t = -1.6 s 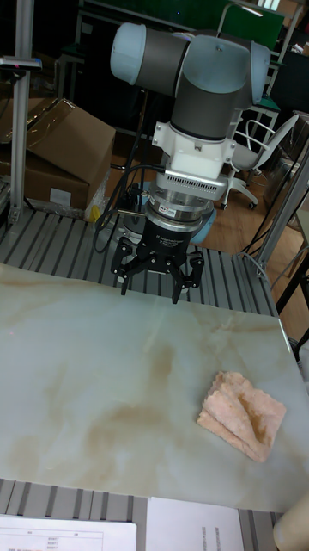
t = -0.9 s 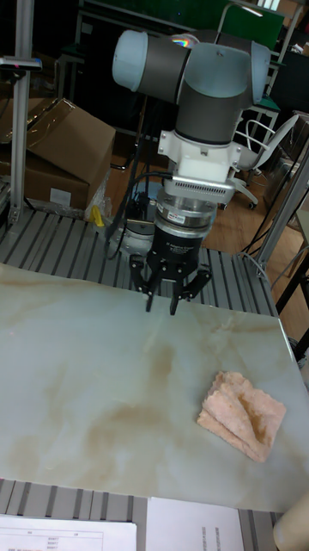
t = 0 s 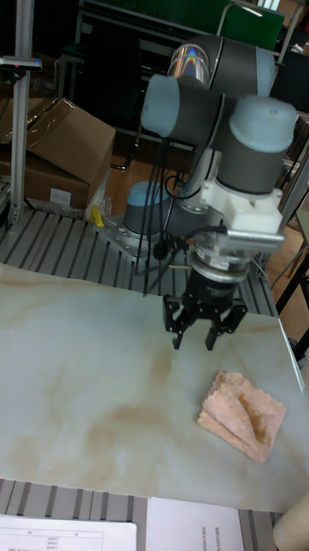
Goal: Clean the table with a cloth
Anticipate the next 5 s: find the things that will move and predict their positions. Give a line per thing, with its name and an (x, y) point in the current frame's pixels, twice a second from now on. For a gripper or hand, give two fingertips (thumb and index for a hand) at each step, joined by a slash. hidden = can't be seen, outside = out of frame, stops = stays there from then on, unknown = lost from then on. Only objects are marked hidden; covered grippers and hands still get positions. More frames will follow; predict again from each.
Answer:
black two-finger gripper: (176, 349)/(209, 350) (185, 359)/(218, 360) (193, 369)/(227, 371) (197, 375)/(233, 378) (207, 386)/(244, 390) (215, 389)/(255, 392) (222, 393)/(264, 396) (227, 397)/(270, 399) (225, 402)/(269, 405) (223, 408)/(267, 411) (220, 414)/(263, 416)

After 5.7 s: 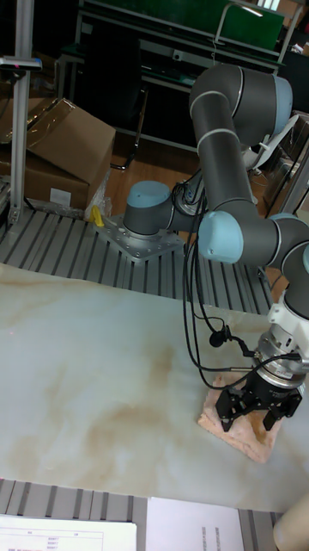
pink cloth: (243, 416) (241, 415) (235, 408) (236, 404) (228, 397) (217, 390) (198, 383) (173, 377) (151, 379) (132, 383) (110, 384)
black two-finger gripper: (226, 431)/(267, 430) (228, 433)/(260, 431) (230, 425)/(249, 424) (235, 419)/(247, 419) (228, 412)/(240, 412) (217, 405)/(229, 404) (197, 398)/(210, 398) (173, 392)/(186, 391) (152, 395)/(164, 394) (133, 399)/(146, 397) (111, 401)/(123, 398)
human hand: outside outside outside outside outside outside outside (276, 238)/(280, 222) (254, 239)/(258, 223) (259, 281)/(260, 268) (293, 382)/(286, 371)

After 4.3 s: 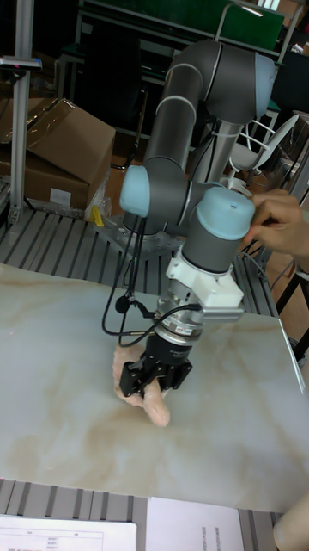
pink cloth: (141, 383) (119, 384) (101, 384) (94, 380) (89, 374) (92, 361) (90, 371) (88, 384) (86, 395) (84, 409) (82, 421)
black two-finger gripper: (142, 398)/(155, 397) (120, 400)/(132, 398) (102, 401)/(114, 398) (95, 397)/(107, 393) (90, 390)/(102, 387) (93, 376)/(105, 373) (92, 387)/(104, 383) (91, 401)/(102, 396) (89, 412)/(101, 407) (88, 427)/(99, 421) (86, 439)/(98, 432)
human hand: (245, 241)/(250, 226) (279, 342)/(276, 330) (307, 423)/(297, 413) (307, 414)/(302, 413) (307, 408)/(306, 413) stops

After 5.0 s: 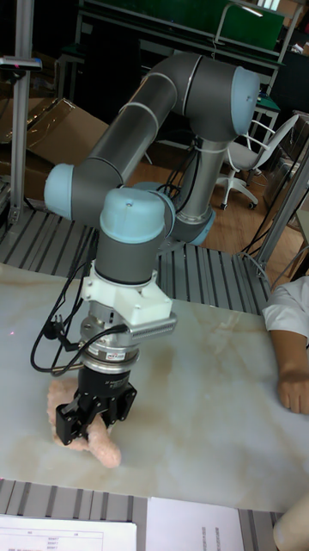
pink cloth: (82, 421) (68, 430) (54, 439) (63, 428) (74, 414) (78, 409) (70, 424) (75, 418) (80, 412) (84, 406) (100, 395)
black two-finger gripper: (86, 439)/(98, 432) (73, 449)/(84, 442) (59, 459)/(71, 451) (67, 448)/(78, 440) (77, 434)/(88, 427) (80, 429)/(91, 422) (72, 444)/(83, 437) (77, 438)/(88, 431) (82, 432)/(93, 425) (87, 426)/(98, 419) (104, 414)/(113, 407)

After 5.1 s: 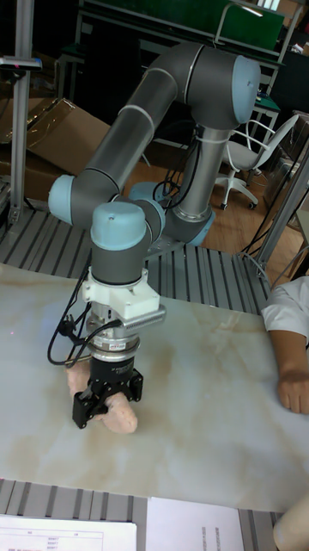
pink cloth: (100, 395) (111, 382) (119, 372) (133, 360) (137, 354) (128, 359) (119, 364) (101, 359) (94, 352) (110, 354) (121, 361)
black two-finger gripper: (104, 414)/(113, 407) (114, 400)/(123, 394) (122, 389)/(131, 383) (135, 375)/(144, 369) (140, 368)/(149, 363) (130, 374)/(139, 369) (120, 380)/(130, 374) (101, 374)/(110, 368) (94, 367)/(104, 361) (112, 369)/(122, 363) (123, 376)/(132, 370)

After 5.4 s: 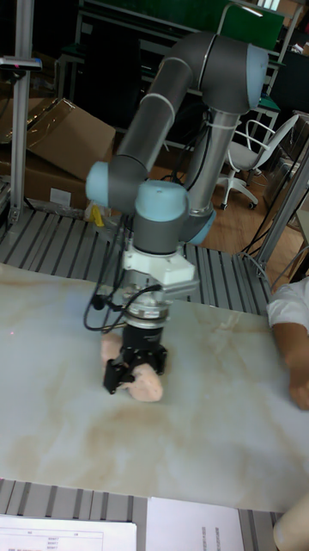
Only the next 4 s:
pink cloth: (130, 368) (125, 362) (119, 355) (113, 352) (107, 360) (100, 363) (91, 365) (81, 368) (81, 368)
black two-finger gripper: (131, 382)/(141, 376) (126, 376)/(136, 370) (120, 369)/(129, 363) (115, 364)/(123, 359) (109, 373)/(118, 367) (98, 370)/(113, 361) (83, 362)/(107, 347) (68, 354)/(101, 333) (81, 351)/(105, 339)

